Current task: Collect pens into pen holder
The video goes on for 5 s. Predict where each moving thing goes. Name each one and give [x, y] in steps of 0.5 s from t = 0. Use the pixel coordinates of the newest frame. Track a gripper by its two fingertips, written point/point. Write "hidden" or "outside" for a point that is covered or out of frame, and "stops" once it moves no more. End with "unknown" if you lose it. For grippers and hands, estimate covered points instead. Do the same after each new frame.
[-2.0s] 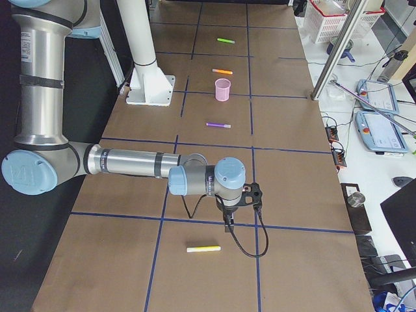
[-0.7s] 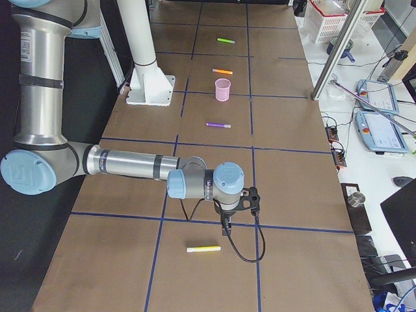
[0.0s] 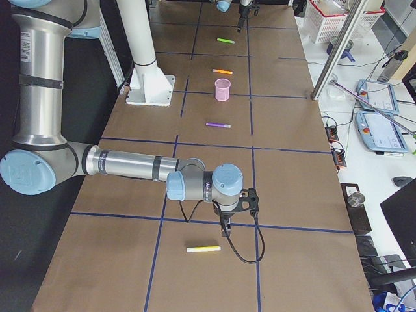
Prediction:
robot's left gripper: [241, 27]/[239, 33] [237, 30]/[232, 35] [233, 29]/[229, 35] [234, 31]/[230, 37] [234, 33]/[230, 39] [234, 34]/[230, 40] [234, 36]/[230, 42] [235, 37]/[231, 43] [234, 38]/[229, 44] [233, 39]/[229, 44] [232, 41]/[229, 44]
robot's right gripper: [223, 208]/[225, 231] [222, 209]/[224, 232] [218, 219]/[220, 243] [209, 232]/[209, 255] [203, 239]/[204, 262] stops

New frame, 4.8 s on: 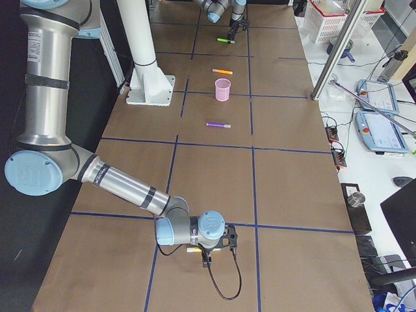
green pen: [226, 40] [226, 40] [231, 39] [239, 38] [247, 36] [245, 47] [243, 55] [240, 60] [236, 65] [234, 69] [232, 72]
robot's left gripper: [232, 40]/[229, 44] [231, 43]/[230, 44] [231, 43]/[230, 44] [238, 37]/[237, 38] [252, 37]/[251, 37] [255, 44]/[254, 45] [243, 61]/[242, 61] [231, 69]/[229, 69] [240, 62]/[239, 62] [242, 65]/[241, 65] [236, 71]/[235, 71]

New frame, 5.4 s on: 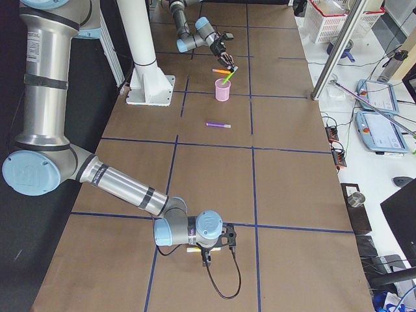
green pen: [230, 75] [228, 80] [226, 84] [224, 87] stops
yellow pen: [203, 249] [203, 249] [203, 249] [203, 249] [203, 249] [203, 249] [203, 249] [203, 249] [206, 248] [220, 232] [234, 202]
robot's left gripper: [235, 72]/[234, 73] [235, 70]/[230, 72] [241, 66]/[235, 68] [250, 59]/[245, 62] [249, 52]/[246, 56] [245, 50]/[242, 55] [243, 49]/[240, 54] [244, 47]/[241, 52] [244, 47]/[241, 51] [240, 50]/[237, 55] [233, 59]/[228, 65]
robot's right gripper: [204, 236]/[205, 259] [204, 236]/[205, 259] [204, 236]/[205, 259] [204, 236]/[205, 259] [202, 238]/[203, 260] [202, 240]/[203, 259] [202, 244]/[202, 256] [202, 247]/[202, 254] [202, 248]/[203, 252] [215, 236]/[216, 240] [235, 205]/[236, 209]

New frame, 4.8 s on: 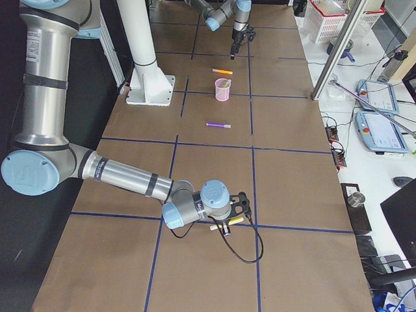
yellow pen: [227, 224] [242, 178] [257, 132] [258, 98] [252, 79] [244, 71] [237, 71] [232, 75] [227, 79] [226, 83] [225, 86]
robot's left gripper: [236, 55]/[232, 60] [230, 62]/[225, 69] [226, 65]/[221, 72] [224, 66]/[219, 73] stops
robot's right gripper: [226, 221]/[227, 225] [241, 185]/[243, 188] [255, 133]/[257, 136] [258, 99]/[259, 102] [250, 71]/[251, 74] [243, 71]/[244, 74] [235, 71]/[236, 73] [226, 76]/[227, 78] [225, 79]/[226, 81] [227, 74]/[229, 79] [229, 69]/[233, 80]

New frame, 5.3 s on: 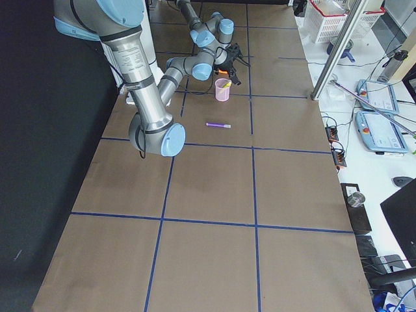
orange pen: [222, 72] hidden hidden hidden hidden hidden hidden hidden hidden [242, 59] [241, 61]
robot's left gripper: [223, 68]/[217, 75] [223, 68]/[217, 75] [223, 69]/[217, 75] [222, 70]/[218, 75] [222, 71]/[220, 74] [223, 71]/[222, 72] [226, 69]/[225, 70] [232, 64]/[231, 65] [237, 62]/[236, 63] [241, 60]/[240, 61] [246, 56]/[245, 57]
robot's right gripper: [235, 73]/[239, 84] [235, 92]/[238, 103] [231, 104]/[233, 115] [230, 105]/[232, 115] [231, 104]/[232, 115] [231, 104]/[233, 115] [230, 107]/[232, 117] [227, 114]/[227, 124] [224, 117]/[223, 128] stops

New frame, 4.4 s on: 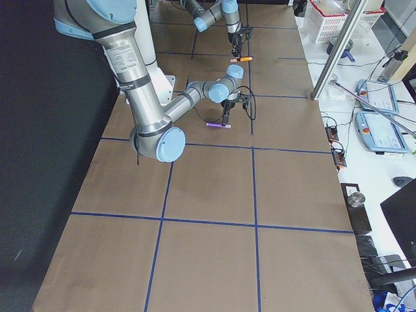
orange pen: [242, 59] [241, 60] [241, 62] [240, 63] [231, 71] [223, 79] hidden hidden hidden hidden hidden
robot's left gripper: [240, 60]/[240, 62] [245, 57]/[244, 58] [247, 53]/[247, 54] [239, 65]/[238, 66] [230, 76]/[229, 76] [227, 78]/[226, 79] [227, 76]/[224, 78] [230, 70]/[225, 73] [246, 58]/[242, 62] [251, 40]/[249, 45] [253, 32]/[251, 35]
robot's right gripper: [224, 115]/[223, 126] [224, 117]/[223, 128] [224, 118]/[223, 129] [224, 118]/[223, 129] [224, 118]/[223, 129] [224, 117]/[223, 129] [224, 117]/[223, 129] [224, 118]/[223, 129] [223, 118]/[222, 129] [222, 120]/[221, 130] [221, 123]/[220, 128]

